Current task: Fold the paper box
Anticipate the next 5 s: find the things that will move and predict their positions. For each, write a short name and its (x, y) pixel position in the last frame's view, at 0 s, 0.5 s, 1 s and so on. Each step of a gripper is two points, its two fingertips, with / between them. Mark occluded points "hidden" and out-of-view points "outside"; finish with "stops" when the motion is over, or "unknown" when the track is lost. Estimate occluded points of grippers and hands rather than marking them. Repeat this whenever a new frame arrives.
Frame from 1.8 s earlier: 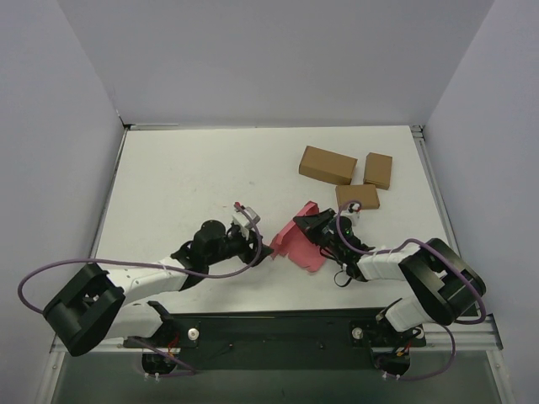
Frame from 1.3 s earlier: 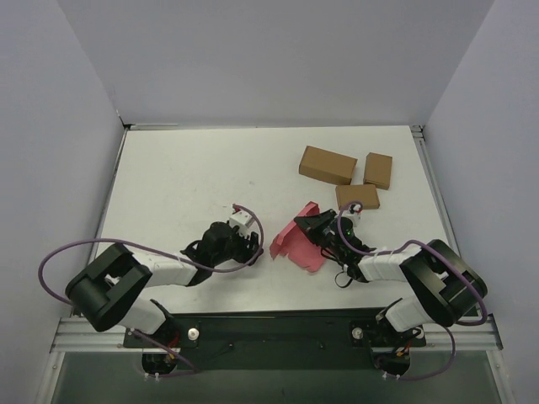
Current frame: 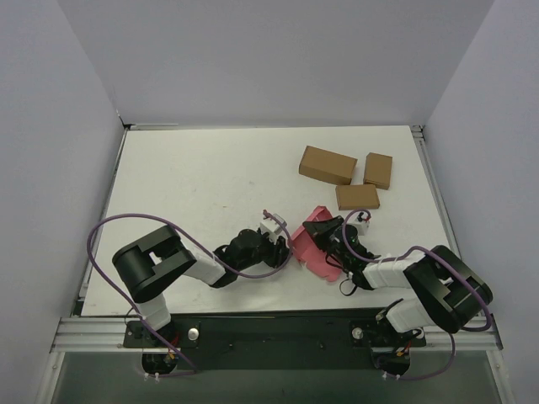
pink paper box: (318, 245) (324, 247) (317, 243) (305, 245) (306, 246) (313, 250) (308, 248) (303, 245) (302, 243) stops
robot's left gripper: (285, 244)/(294, 251) (290, 245)/(299, 253) (285, 239)/(295, 248) (269, 242)/(279, 251) (269, 242)/(279, 252) (270, 244)/(280, 254) (262, 241)/(273, 251) (264, 243)/(275, 253) (271, 246)/(282, 257) (272, 244)/(285, 253) (272, 243)/(286, 250)
robot's right gripper: (304, 224)/(304, 224) (308, 228)/(308, 228) (304, 224)/(304, 224) (293, 225)/(293, 225) (291, 226)/(291, 226) (291, 231)/(291, 232) (287, 225)/(287, 225) stops

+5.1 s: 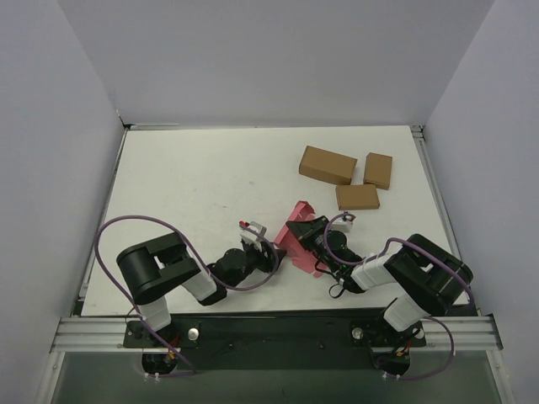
robot's left gripper: (272, 242)/(286, 249) (272, 242)/(287, 247) (269, 240)/(285, 244) (271, 240)/(286, 245) (269, 241)/(284, 246) (266, 241)/(281, 246) (267, 240)/(283, 246) (268, 239)/(284, 245) (272, 237)/(287, 243) (273, 236)/(285, 241) (268, 229)/(278, 232)
robot's right gripper: (287, 223)/(287, 223) (289, 222)/(289, 222) (289, 220)/(289, 220) (290, 223)/(290, 223) (291, 225)/(291, 225) (291, 225)/(291, 226) (293, 225)/(293, 225) (293, 225)/(293, 225) (295, 226)/(295, 226) (294, 226)/(294, 226) (294, 232)/(300, 238)

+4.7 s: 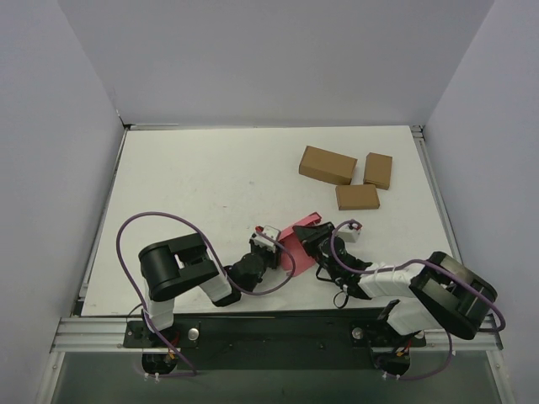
pink paper box: (301, 243) (294, 233) (292, 242) (294, 262) (294, 264) (292, 265) (292, 272) (293, 279) (296, 288) (298, 295) (297, 302)
robot's left gripper: (272, 235)/(283, 240) (266, 226)/(274, 229) (268, 239)/(273, 245) (267, 254)/(271, 261) (268, 256)/(271, 263) (267, 253)/(271, 259) (263, 248)/(268, 253) (270, 266)/(273, 272) (274, 275)/(276, 280) (278, 281)/(279, 287) (279, 285)/(280, 291)
robot's right gripper: (294, 228)/(295, 229) (300, 230)/(311, 237) (320, 230)/(341, 229) (317, 237)/(333, 231) (315, 242)/(317, 242) (317, 243)/(317, 243) (313, 246)/(324, 243) (297, 258)/(315, 243) (297, 276)/(308, 260) (297, 273)/(308, 256) (293, 274)/(302, 259)

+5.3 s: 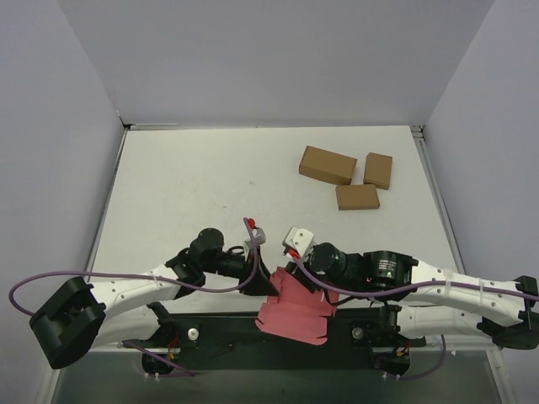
pink paper box: (297, 305) (291, 307) (284, 309) (285, 309) (291, 302) (295, 295) (292, 295) (292, 299) (279, 279) (275, 273) (276, 272)
robot's left gripper: (279, 287)/(280, 293) (279, 283)/(279, 293) (278, 271)/(281, 284) (273, 266)/(278, 279) (275, 260)/(281, 270) (272, 248)/(283, 259) (278, 248)/(285, 255) (279, 254)/(279, 254) (257, 245)/(257, 245) stops
robot's right gripper: (294, 272)/(299, 263) (295, 272)/(295, 272) (297, 263)/(297, 263) (298, 260)/(298, 260) (300, 261)/(300, 261) (301, 260)/(301, 260) (299, 259)/(299, 259) (297, 262)/(303, 253) (301, 251)/(323, 243) (281, 240)/(296, 248) (277, 232)/(288, 244)

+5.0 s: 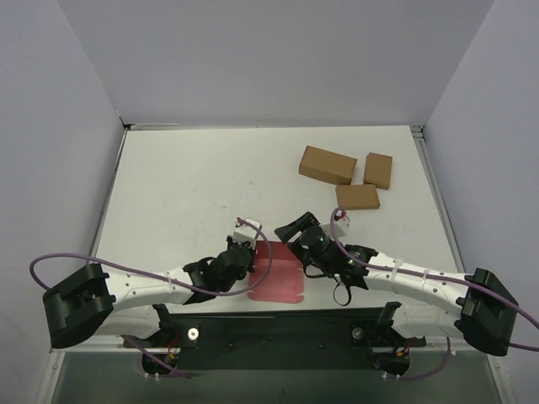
pink paper box: (276, 272) (282, 270) (293, 267) (293, 262) (279, 252) (278, 248) (280, 250) (282, 249) (283, 249) stops
robot's left gripper: (254, 245)/(254, 245) (256, 247)/(256, 247) (256, 246)/(266, 252) (257, 243)/(273, 258) (230, 231)/(248, 240) (228, 252)/(244, 260) (235, 258)/(251, 266) (250, 250)/(262, 258) (250, 243)/(264, 252) (256, 240)/(269, 249) (256, 240)/(265, 246)
robot's right gripper: (277, 232)/(288, 244) (280, 234)/(288, 242) (285, 236)/(286, 237) (285, 238)/(285, 238) (266, 229)/(266, 229) (272, 228)/(272, 228) (274, 229)/(274, 230) (274, 229)/(274, 229) (277, 229)/(277, 229) (281, 230)/(281, 230) (282, 231)/(282, 231)

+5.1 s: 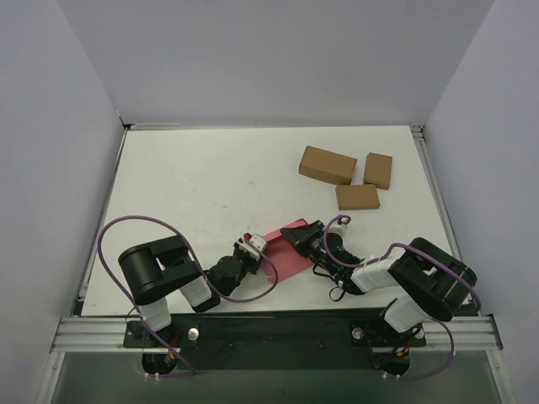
pink paper box: (286, 251) (286, 251) (283, 256) (277, 259) (275, 266) (273, 271) (270, 271) (269, 270) (269, 269) (272, 265) (275, 260)
robot's left gripper: (256, 240)/(265, 246) (256, 238)/(263, 242) (259, 233)/(265, 236) (255, 243)/(260, 245) (254, 257)/(258, 258) (255, 257)/(259, 259) (252, 257)/(256, 259) (249, 251)/(253, 253) (251, 249)/(255, 251) (245, 250)/(258, 255) (243, 248)/(255, 254)
robot's right gripper: (282, 231)/(282, 231) (284, 233)/(284, 233) (284, 234)/(293, 241) (305, 242)/(322, 244) (305, 262)/(322, 257) (307, 257)/(307, 257) (305, 255)/(305, 255) (303, 257)/(303, 257) (307, 257)/(307, 257) stops

